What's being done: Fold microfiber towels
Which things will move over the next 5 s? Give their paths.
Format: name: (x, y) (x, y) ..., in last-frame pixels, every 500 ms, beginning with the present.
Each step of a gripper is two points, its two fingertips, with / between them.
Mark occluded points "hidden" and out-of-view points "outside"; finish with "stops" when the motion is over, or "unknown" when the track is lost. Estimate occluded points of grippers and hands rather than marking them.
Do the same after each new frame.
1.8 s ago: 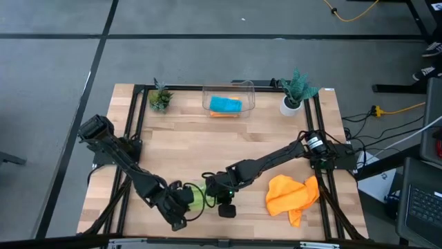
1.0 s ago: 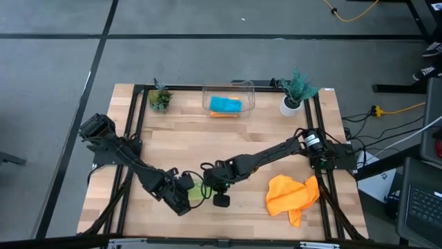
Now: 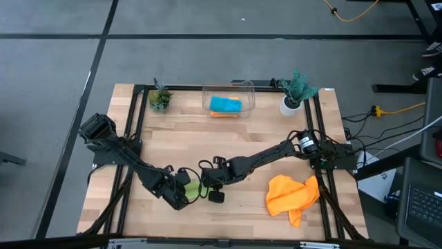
robot's left gripper: (183, 188)/(184, 190) (181, 185)/(185, 192) (179, 184)/(183, 191) (179, 179)/(184, 189) (169, 189)/(172, 200) (175, 186)/(177, 197) (176, 183)/(179, 194) (179, 178)/(182, 188) (180, 175)/(184, 185) stops
robot's right gripper: (210, 183)/(210, 181) (209, 186)/(210, 177) (208, 181)/(209, 171) (210, 182)/(212, 171) (211, 196)/(212, 185) (209, 206)/(208, 196) (223, 206)/(223, 193) (232, 193)/(232, 180) (232, 193)/(233, 181) (208, 194)/(207, 181) (187, 199)/(186, 186)

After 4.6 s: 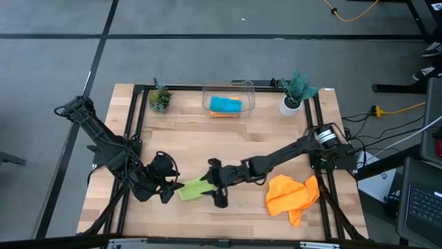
robot's left gripper: (181, 175)/(185, 185) (180, 175)/(185, 185) (180, 175)/(184, 185) (181, 175)/(184, 185) (179, 191)/(182, 201) (190, 203)/(193, 214) (179, 197)/(184, 206) (176, 181)/(182, 190) (179, 169)/(185, 178) (172, 178)/(178, 187) (176, 183)/(182, 192)
robot's right gripper: (202, 194)/(201, 181) (183, 198)/(184, 185) (182, 195)/(184, 183) (182, 188)/(182, 175) (199, 189)/(201, 176) (203, 180)/(205, 171) (203, 183)/(204, 174) (200, 180)/(203, 171) (202, 191)/(205, 184) stops

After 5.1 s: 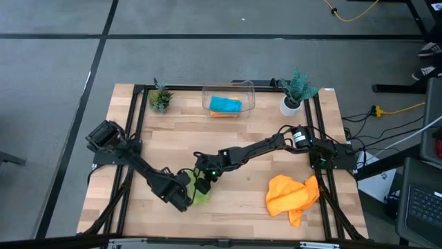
green microfiber towel: (196, 187) (197, 187) (197, 188) (198, 188) (200, 181) (202, 168) (208, 150) (224, 108) (233, 93) (232, 98) (229, 104)
robot's left gripper: (176, 183)/(182, 192) (185, 181)/(191, 190) (187, 182)/(193, 191) (188, 182)/(194, 191) (183, 182)/(189, 191) (171, 188)/(178, 197) (173, 187)/(181, 194) (178, 179)/(187, 186) (187, 170)/(196, 174) (189, 167)/(199, 171) (191, 168)/(200, 171)
robot's right gripper: (200, 189)/(206, 182) (198, 190)/(204, 183) (196, 191)/(202, 184) (196, 190)/(200, 185) (198, 188)/(199, 187) (197, 182)/(198, 181) (206, 153)/(206, 152) (221, 108)/(221, 107) (235, 92)/(235, 91) (233, 103)/(233, 103) (230, 110)/(228, 105)

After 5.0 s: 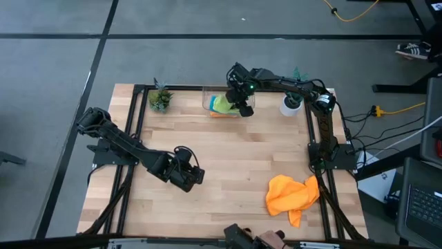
orange microfiber towel: (291, 197) (291, 197) (291, 197) (291, 197) (291, 197) (291, 197) (291, 197) (291, 197) (291, 197) (283, 199) (253, 191)
robot's left gripper: (191, 168)/(200, 171) (191, 168)/(200, 172) (191, 168)/(200, 172) (191, 168)/(200, 172) (191, 168)/(200, 172) (191, 167)/(200, 173) (201, 179)/(208, 185) (206, 180)/(212, 187) (206, 179)/(212, 187) stops
robot's right gripper: (230, 110)/(228, 106) (229, 106)/(227, 99) (224, 99)/(223, 92) (222, 108)/(222, 101) (219, 99)/(219, 92) (235, 106)/(237, 100) (268, 136)/(269, 128) (286, 163)/(290, 157) (289, 187)/(292, 181) (291, 197)/(293, 192) (251, 190)/(254, 185)

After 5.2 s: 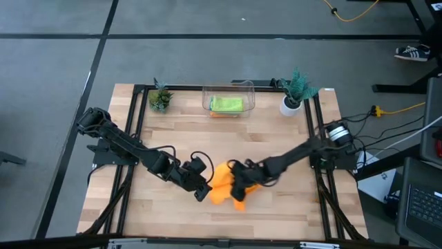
orange microfiber towel: (231, 184) (216, 177) stops
robot's left gripper: (207, 180)/(212, 188) (192, 185)/(198, 193) (192, 181)/(198, 190) (195, 182)/(201, 190) (196, 184)/(199, 189) (191, 183)/(193, 186) (197, 184)/(198, 186) stops
robot's right gripper: (232, 185)/(235, 179) (215, 179)/(218, 173) (217, 179)/(220, 174) (217, 179)/(220, 174) (218, 180)/(221, 175) (218, 180)/(221, 175) (218, 180)/(221, 175) (218, 182)/(221, 177) stops

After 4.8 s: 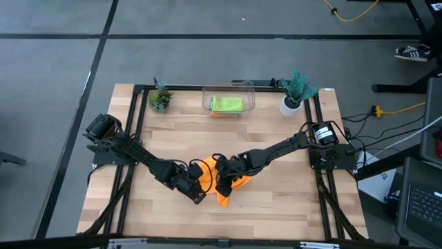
orange microfiber towel: (219, 178) (220, 178) (220, 179) (220, 179) (220, 179) (219, 172) (218, 165) (216, 154) (215, 169) (219, 181) (216, 171)
robot's left gripper: (198, 184)/(201, 188) (194, 185)/(199, 190) (195, 185)/(197, 187) (196, 186)/(196, 186) (196, 186)/(196, 186) (197, 184)/(197, 184) (194, 183)/(194, 183) (177, 165)/(177, 165) (174, 191)/(174, 191) (173, 179)/(173, 179) (174, 153)/(174, 153)
robot's right gripper: (218, 184)/(221, 179) (218, 185)/(221, 179) (222, 173)/(226, 167) (249, 166)/(253, 161) (247, 169)/(252, 165) (246, 167)/(248, 165) (242, 155)/(242, 155) (243, 124)/(243, 124) (250, 152)/(250, 152) (246, 141)/(246, 141) (236, 129)/(236, 129)

